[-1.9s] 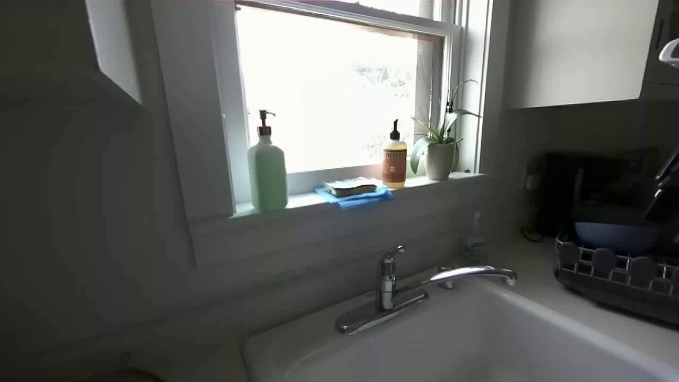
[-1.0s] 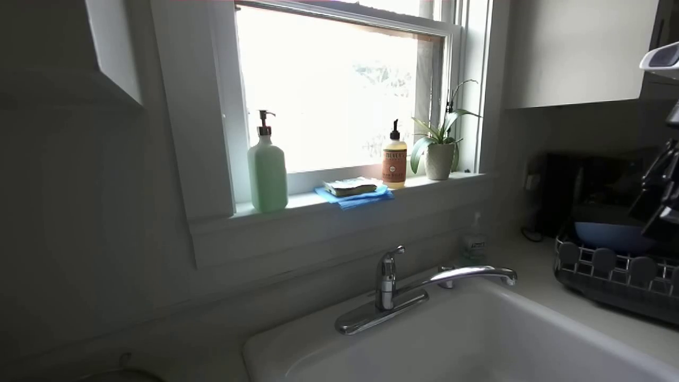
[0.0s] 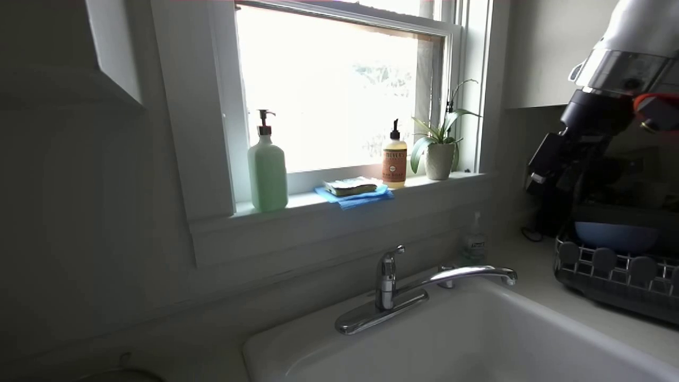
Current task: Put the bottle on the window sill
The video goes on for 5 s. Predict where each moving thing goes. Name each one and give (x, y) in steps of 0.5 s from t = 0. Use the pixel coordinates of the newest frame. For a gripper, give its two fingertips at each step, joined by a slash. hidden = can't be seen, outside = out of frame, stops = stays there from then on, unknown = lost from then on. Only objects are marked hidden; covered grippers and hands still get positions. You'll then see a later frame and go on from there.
clear pump bottle with green liquid: (473, 242) (473, 242) (473, 242) (473, 242) (473, 242) (473, 242) (473, 242) (473, 242) (473, 242) (469, 234) (473, 213)
gripper: (562, 190)/(533, 195) (552, 191)/(522, 195) (548, 189)/(515, 191) (520, 181)/(486, 180) (508, 186)/(476, 186) (507, 197)/(476, 198) (504, 206)/(473, 208) (495, 217)/(475, 219) (486, 220)/(480, 220) (479, 212)/(473, 213) (482, 180)/(476, 182)

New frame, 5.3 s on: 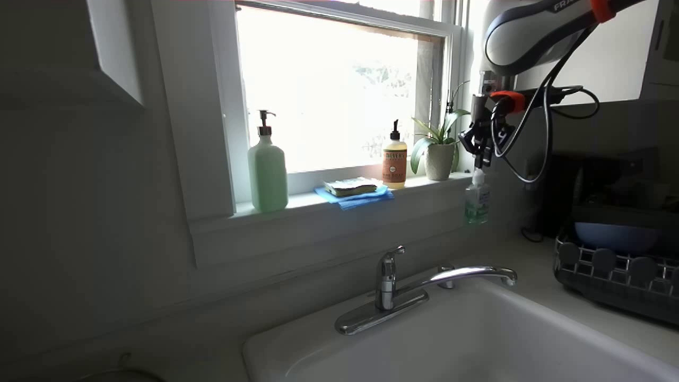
clear pump bottle with green liquid: (477, 198) (471, 195) (453, 174) (441, 158) (432, 155) (426, 157) (421, 159) stops
gripper: (486, 166)/(480, 167) (482, 163)/(476, 165) (465, 139)/(458, 140) (457, 123)/(449, 122) (448, 120)/(441, 119) (438, 129)/(431, 128) (435, 129)/(424, 127) (438, 128)/(411, 123) (438, 123)/(406, 117) (442, 111)/(410, 106) (466, 85)/(430, 86)

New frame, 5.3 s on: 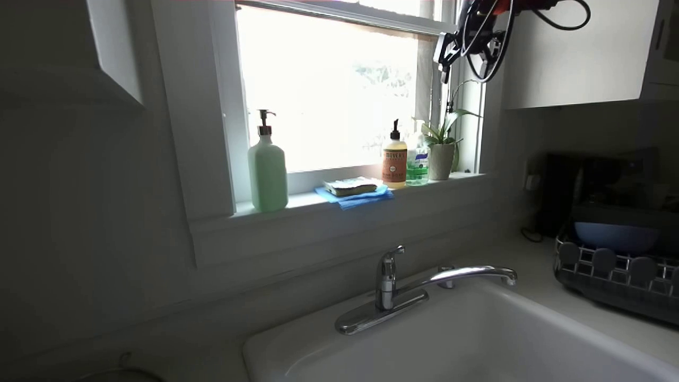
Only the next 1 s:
gripper: (481, 81)/(446, 83) (495, 79)/(464, 82) (493, 85)/(465, 84)

